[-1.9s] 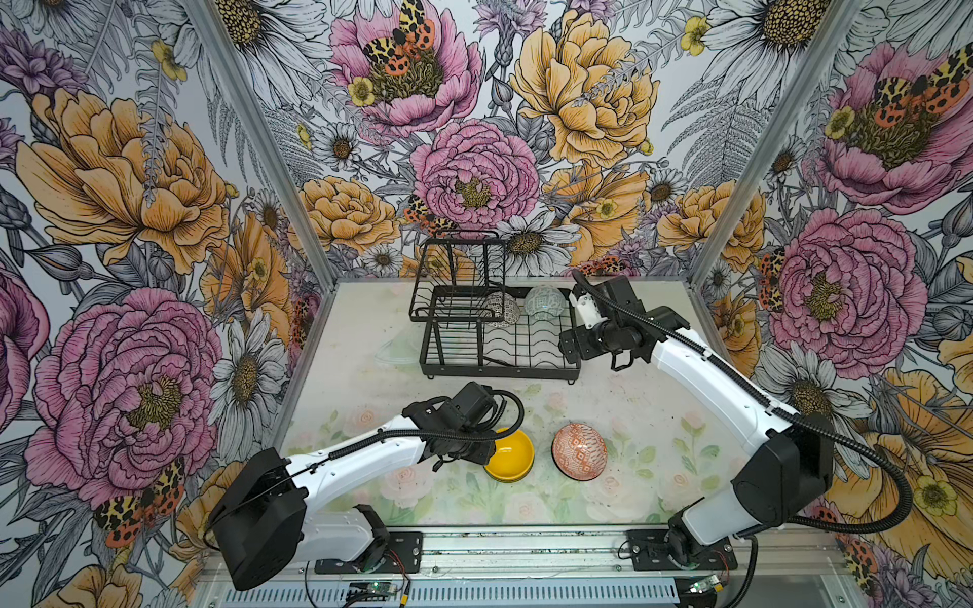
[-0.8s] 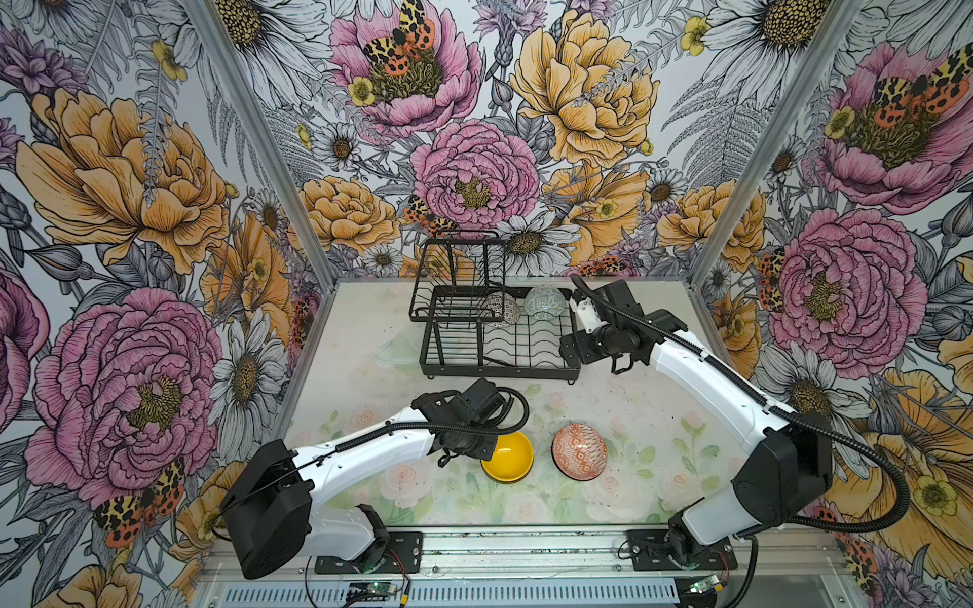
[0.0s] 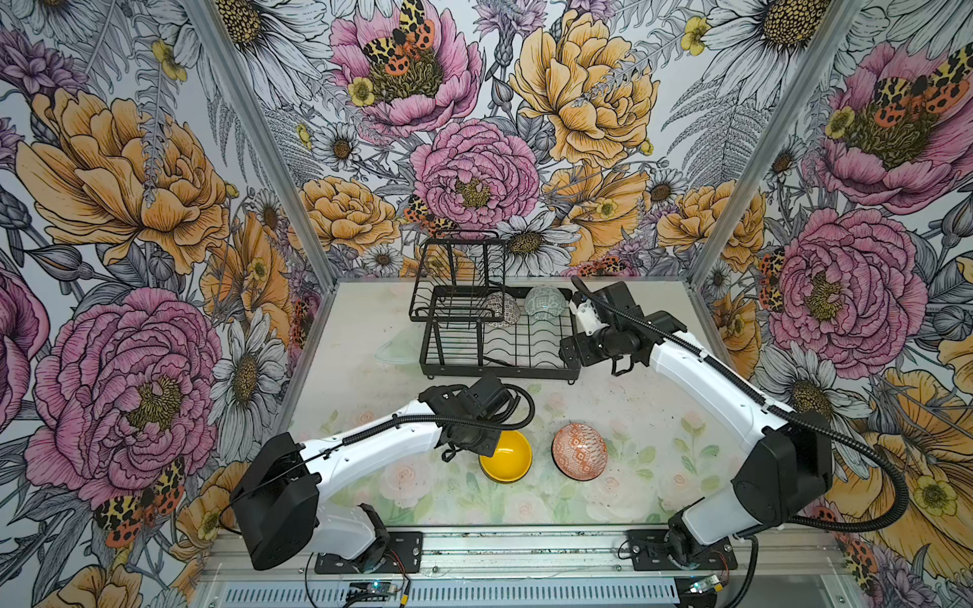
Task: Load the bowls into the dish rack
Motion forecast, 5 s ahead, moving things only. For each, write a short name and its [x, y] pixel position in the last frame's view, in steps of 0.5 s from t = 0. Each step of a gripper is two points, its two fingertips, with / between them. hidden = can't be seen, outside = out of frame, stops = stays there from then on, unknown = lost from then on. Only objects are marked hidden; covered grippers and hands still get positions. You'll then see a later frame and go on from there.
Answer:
yellow bowl: [505, 456] [505, 456] [505, 448] [496, 395] [498, 353] [505, 334] [511, 334] [537, 329] [541, 334] [536, 320] [524, 316]
robot's left gripper: [481, 439]/[488, 442] [483, 442]/[486, 444] [480, 438]/[483, 439] [470, 389]/[473, 390] [474, 340]/[476, 340] [481, 330]/[483, 330] [488, 330]/[490, 331] [458, 331]/[499, 340] [454, 334]/[494, 345] stops
robot's right gripper: [562, 355]/[598, 342] [562, 356]/[598, 343] [565, 354]/[601, 342] [566, 346]/[602, 331] [527, 342]/[561, 329] [517, 333]/[537, 330] [526, 328]/[532, 327] [551, 314]/[556, 311] [554, 311]/[557, 307] [541, 308]/[541, 305] [528, 303]/[529, 300]

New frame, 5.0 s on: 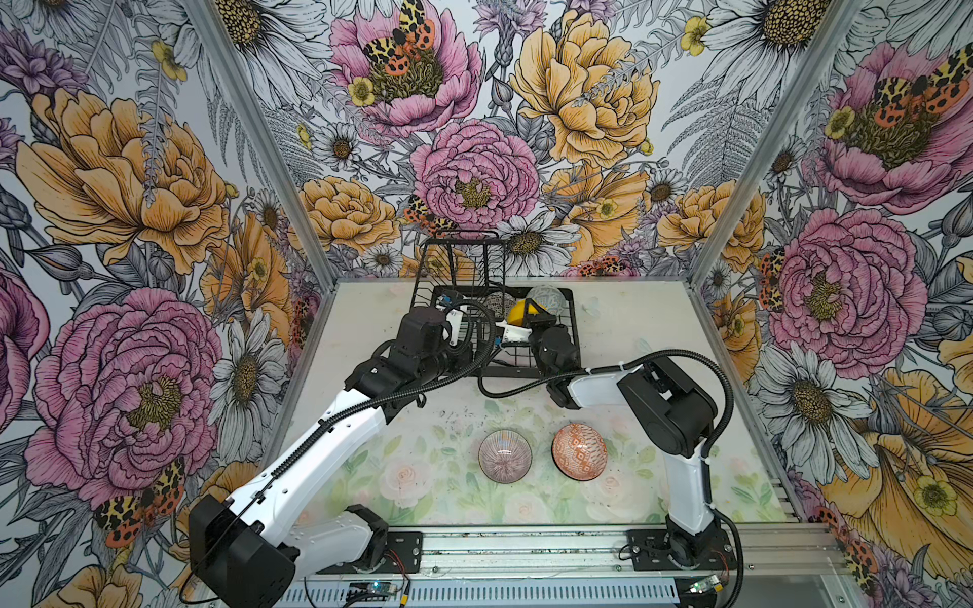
yellow bowl: [525, 316] [517, 316] [510, 316] [506, 316] [503, 316] stops
robot's right gripper: [529, 302]/[530, 299] [517, 302]/[518, 299] [512, 306]/[513, 303] [509, 308]/[510, 305] [505, 305]/[506, 302] stops

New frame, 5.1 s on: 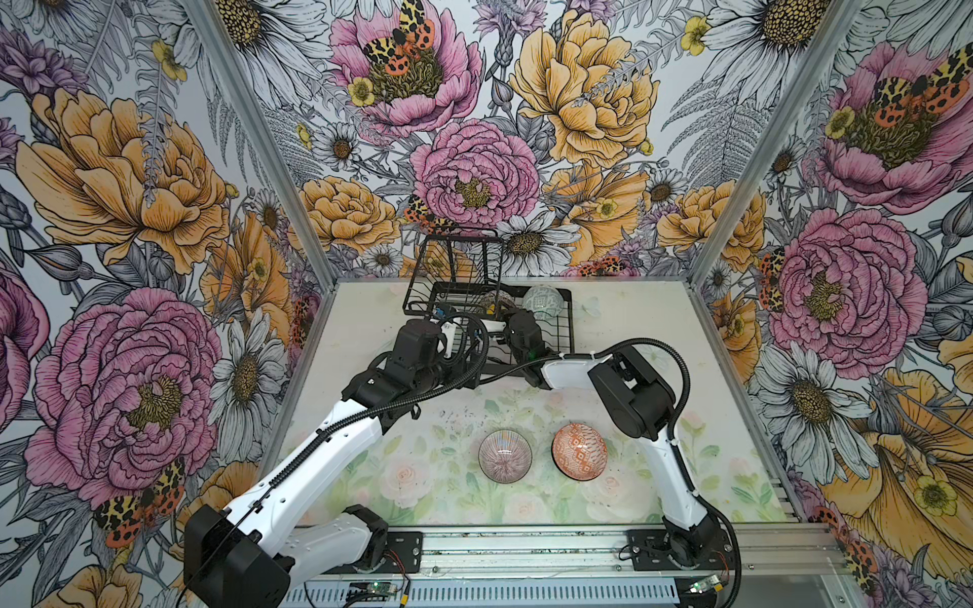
robot's left gripper: [445, 350]/[484, 359] [445, 351]/[484, 360] [444, 354]/[483, 363] [444, 354]/[483, 363] [444, 354]/[483, 363] [444, 354]/[483, 363] [444, 354]/[483, 363] [444, 353]/[483, 362] [443, 355]/[482, 365] [438, 363]/[478, 373] [450, 408]/[487, 418]
robot's right gripper: [500, 307]/[501, 303] [499, 311]/[501, 304] [500, 320]/[501, 307] [505, 333]/[509, 304] [507, 328]/[513, 299] [505, 318]/[512, 289] [505, 315]/[515, 284] [518, 334]/[528, 299] [534, 336]/[552, 301] [545, 349]/[575, 321] [547, 362]/[579, 338]

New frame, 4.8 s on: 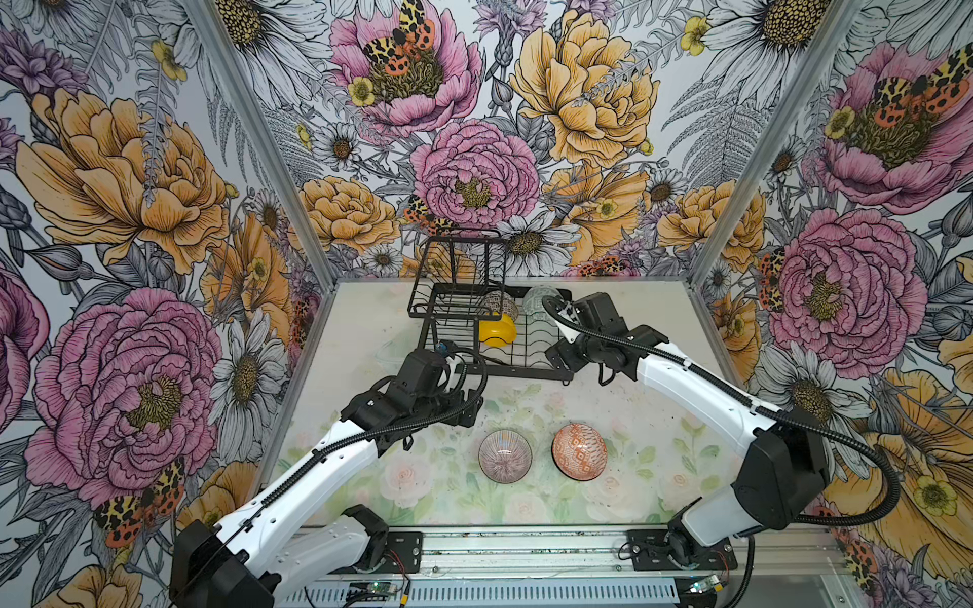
purple striped bowl: [505, 456] [505, 456] [505, 456] [508, 457] [508, 455] [510, 445] [504, 390] [516, 361] [527, 349] [531, 348] [542, 341]
robot's left gripper: [444, 392]/[482, 402] [471, 429]/[500, 437] [485, 442]/[499, 446] [488, 448]/[492, 449] [488, 449]/[490, 449] [491, 438]/[493, 439] [483, 382]/[486, 382] [493, 342]/[496, 343] [506, 339]/[509, 339] [512, 338]/[515, 339] [477, 322]/[517, 336]
robot's right gripper: [548, 357]/[579, 332] [546, 359]/[577, 337] [546, 358]/[577, 336] [546, 359]/[577, 338] [548, 358]/[579, 338] [549, 356]/[582, 336] [551, 345]/[585, 330] [535, 354]/[564, 342] [544, 339]/[557, 336] [551, 343]/[555, 342] [578, 320]/[582, 318]

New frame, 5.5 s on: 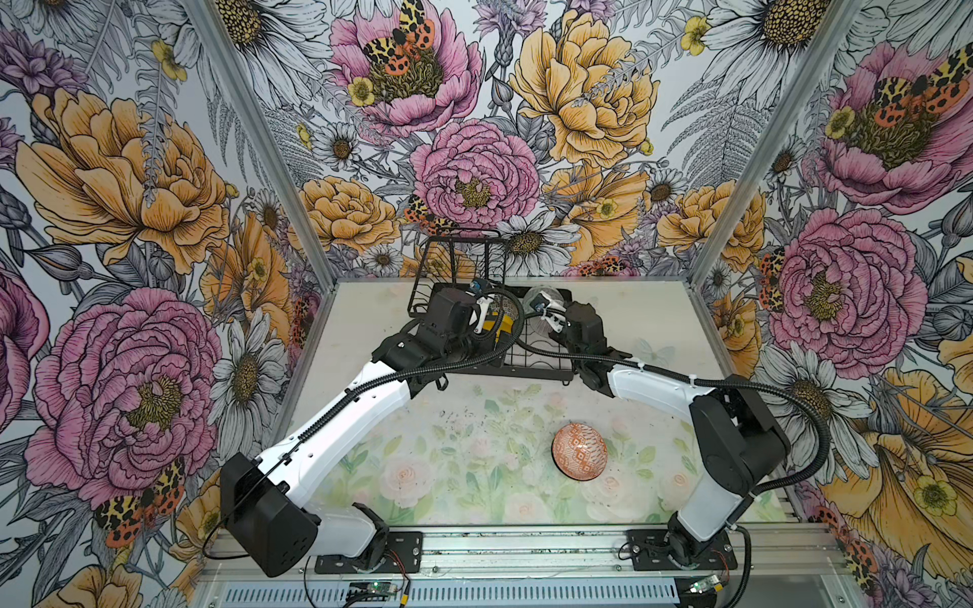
robot's left gripper: [471, 325]/[511, 340] [472, 327]/[511, 341] [472, 335]/[511, 349] [471, 340]/[509, 355] [468, 339]/[507, 353] [468, 339]/[507, 352] [468, 340]/[506, 353] [464, 340]/[502, 353] [464, 342]/[502, 355] [467, 359]/[504, 374] [504, 398]/[538, 415]
robot's right gripper: [565, 305]/[568, 303] [561, 298]/[563, 296] [556, 306]/[557, 303] [552, 301]/[554, 298] [549, 306]/[551, 304] [548, 310]/[549, 307] [549, 311]/[553, 304] [554, 316]/[574, 288] [561, 321]/[591, 294] [557, 326]/[592, 305] [564, 334]/[601, 316]

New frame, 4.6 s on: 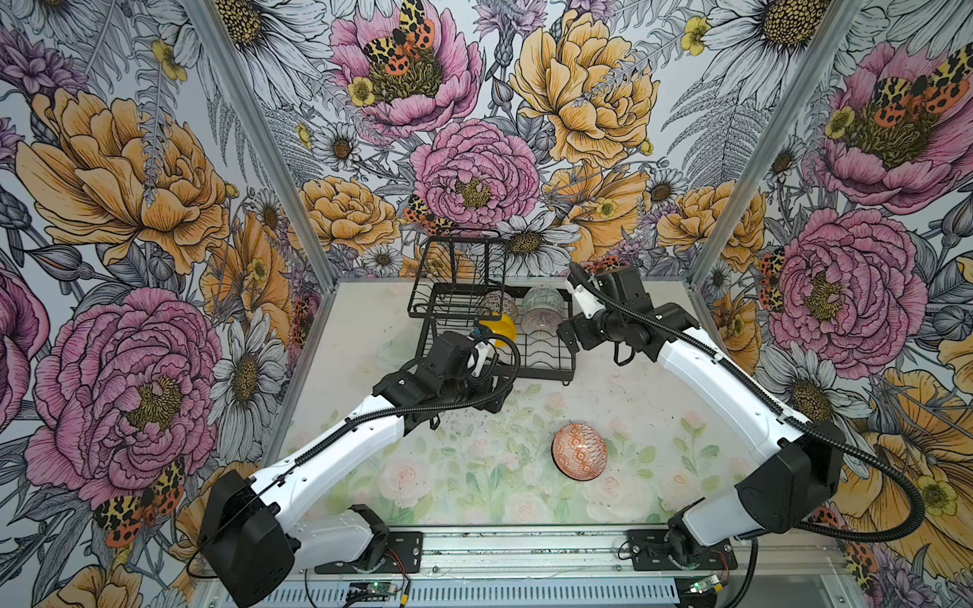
robot's left gripper: [475, 372]/[511, 388] [512, 407]/[545, 426] [550, 424]/[565, 434] [556, 435]/[565, 442] stops
robot's right gripper: [559, 333]/[594, 313] [566, 335]/[603, 318] [569, 342]/[605, 324] [571, 344]/[607, 327] stops

